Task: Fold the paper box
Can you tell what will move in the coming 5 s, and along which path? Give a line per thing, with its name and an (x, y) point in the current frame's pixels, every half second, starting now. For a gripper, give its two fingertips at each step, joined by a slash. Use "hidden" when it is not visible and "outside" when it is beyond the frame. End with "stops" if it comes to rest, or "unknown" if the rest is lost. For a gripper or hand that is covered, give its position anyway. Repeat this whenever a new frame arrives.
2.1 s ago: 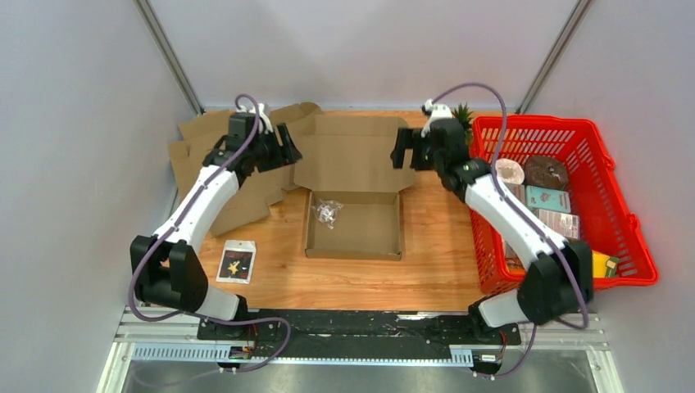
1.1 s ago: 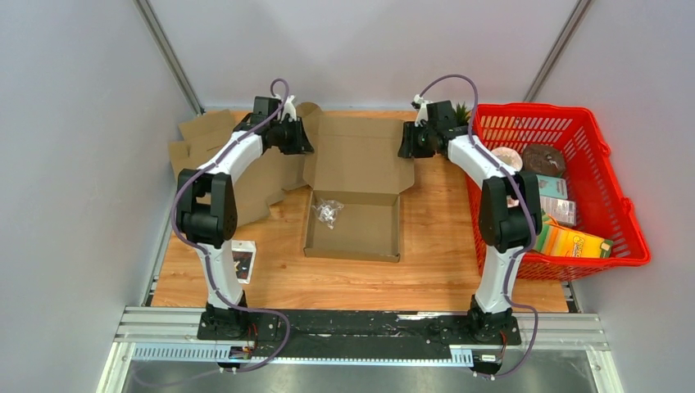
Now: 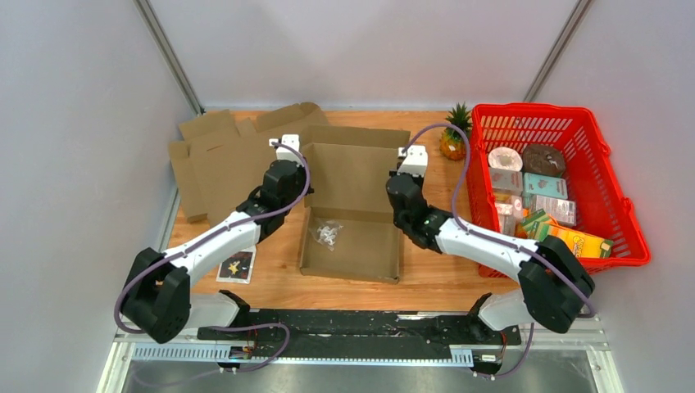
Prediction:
brown cardboard box: (354, 203) (357, 198) (359, 196) (356, 208) (354, 223) (354, 231) (351, 234) (346, 238) (348, 238) (356, 235) (361, 233)
clear bag of white parts: (327, 233) (330, 228) (333, 223) (331, 224) (334, 215) (338, 218) (337, 220) (337, 221) hidden hidden hidden
robot's left gripper: (308, 170)/(308, 170) (312, 175)/(312, 175) (316, 167)/(316, 167) (313, 177)/(313, 177) (314, 198)/(314, 198) (315, 204)/(315, 204) (314, 206)/(314, 206) (311, 213)/(312, 213) (295, 252)/(304, 251) (283, 250)/(291, 252) (311, 229)/(321, 231)
robot's right gripper: (406, 171)/(406, 171) (410, 170)/(411, 170) (409, 167)/(409, 167) (403, 189)/(405, 189) (399, 224)/(404, 224) (397, 258)/(428, 257) (386, 234)/(418, 219) (361, 240)/(384, 219) (360, 257)/(381, 238) (361, 270)/(381, 249) (361, 271)/(382, 250)

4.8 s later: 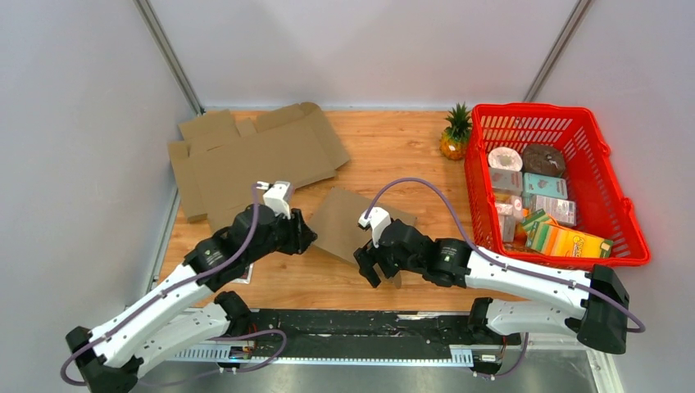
brown cardboard box: (359, 233) (363, 232) (360, 234) (358, 235) (357, 241) (355, 245) (356, 246) (356, 246) (355, 245) (359, 245) (366, 247)
robot's left gripper: (306, 232)/(316, 234) (314, 241)/(321, 242) (303, 238)/(317, 241) (301, 231)/(317, 234) (307, 248)/(316, 250) (304, 253)/(313, 254) (301, 238)/(314, 240) (307, 248)/(314, 249) (303, 241)/(315, 243) (302, 233)/(319, 231) (307, 225)/(322, 222)
robot's right gripper: (361, 271)/(381, 250) (361, 271)/(384, 249) (375, 266)/(404, 255) (384, 271)/(410, 265) (379, 278)/(398, 274) (378, 278)/(396, 277) (386, 274)/(408, 271) (393, 264)/(402, 263) (402, 248)/(407, 248) (405, 245)/(407, 245) (414, 241)/(415, 242)

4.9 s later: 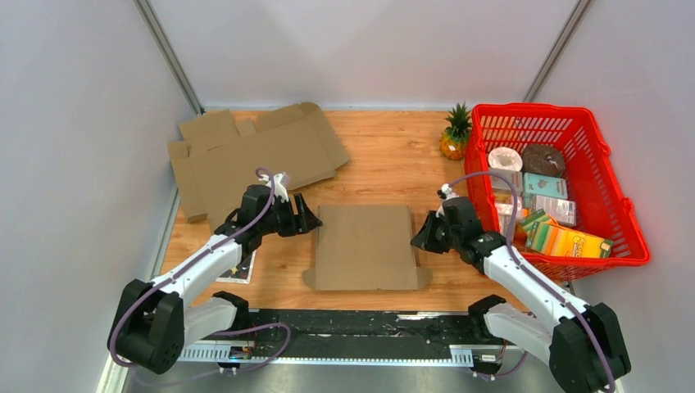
robot's left gripper: (305, 225)/(321, 222) (310, 233)/(324, 229) (314, 239)/(327, 233) (313, 246)/(324, 237) (311, 236)/(321, 229) (316, 244)/(325, 235) (320, 243)/(328, 234) (318, 247)/(328, 237) (329, 246)/(337, 237) (330, 238)/(336, 231) (319, 238)/(329, 230)
robot's right gripper: (413, 242)/(414, 242) (416, 240)/(416, 240) (415, 240)/(416, 240) (416, 239)/(416, 239) (418, 238)/(418, 238) (419, 237)/(419, 237) (419, 236)/(420, 236) (419, 236)/(420, 236) (420, 236)/(421, 236) (416, 239)/(424, 242) (367, 267)/(394, 246)

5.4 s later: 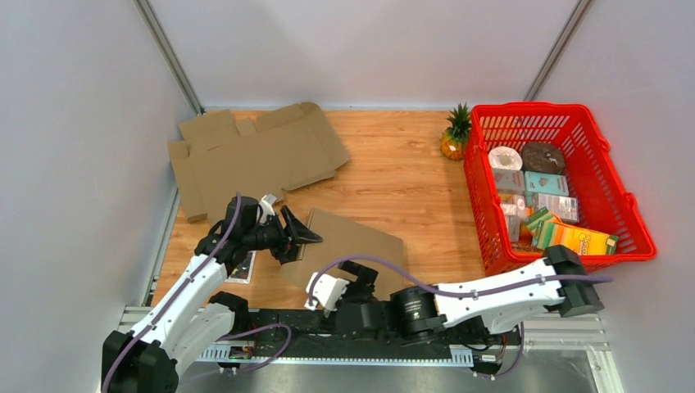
brown cardboard box: (347, 256) (348, 265) (365, 257) (379, 240) (379, 242) (376, 253) stops
robot's left gripper: (311, 253)/(321, 240) (310, 262)/(320, 245) (304, 251)/(311, 232) (270, 216)/(281, 208) (280, 220)/(288, 221) (292, 228)/(305, 236) (308, 213)/(315, 219) (317, 216)/(317, 216) (318, 223)/(318, 223) stops
robot's right gripper: (330, 302)/(347, 266) (329, 284)/(345, 258) (345, 276)/(355, 259) (365, 236)/(381, 217) (353, 252)/(362, 233) (355, 250)/(364, 231) (355, 249)/(364, 231) (355, 249)/(364, 230) (351, 255)/(366, 226) (350, 243)/(372, 218) (352, 243)/(376, 220)

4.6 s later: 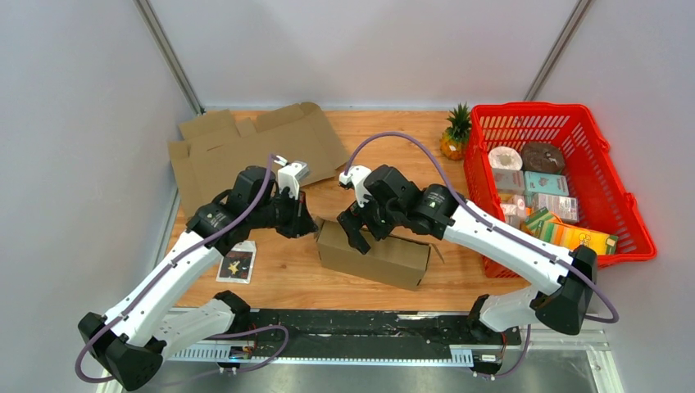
robot's right gripper: (351, 243)/(374, 218) (351, 242)/(375, 219) (349, 242)/(373, 219) (352, 238)/(378, 217) (412, 245)/(443, 234) (435, 254)/(438, 253) (426, 253)/(427, 253) (426, 253)/(426, 253) (415, 265)/(435, 259) (417, 228)/(445, 240) (401, 208)/(430, 225)

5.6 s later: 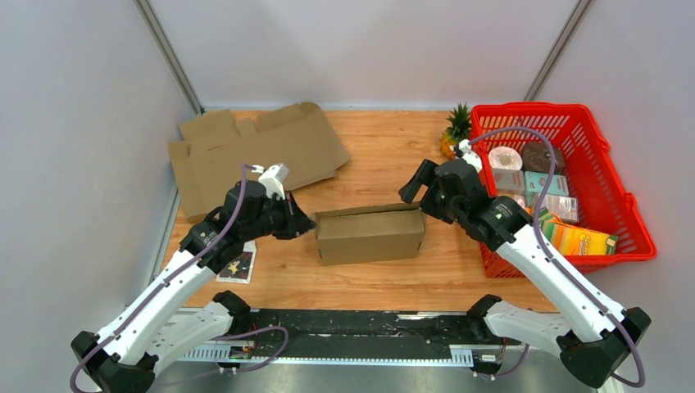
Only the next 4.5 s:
robot's left gripper: (316, 224)/(316, 224) (316, 229)/(324, 229) (305, 226)/(315, 229) (300, 217)/(315, 218) (305, 234)/(319, 240) (309, 238)/(319, 242) (313, 240)/(313, 240) (318, 235)/(318, 235) (322, 226)/(322, 226) (315, 238)/(315, 238)
robot's right gripper: (402, 191)/(428, 204) (397, 201)/(420, 208) (397, 198)/(418, 203) (392, 198)/(417, 202) (398, 208)/(431, 202) (401, 217)/(434, 207) (399, 221)/(430, 213) (396, 220)/(426, 212) (392, 219)/(422, 211) (389, 222)/(419, 213)

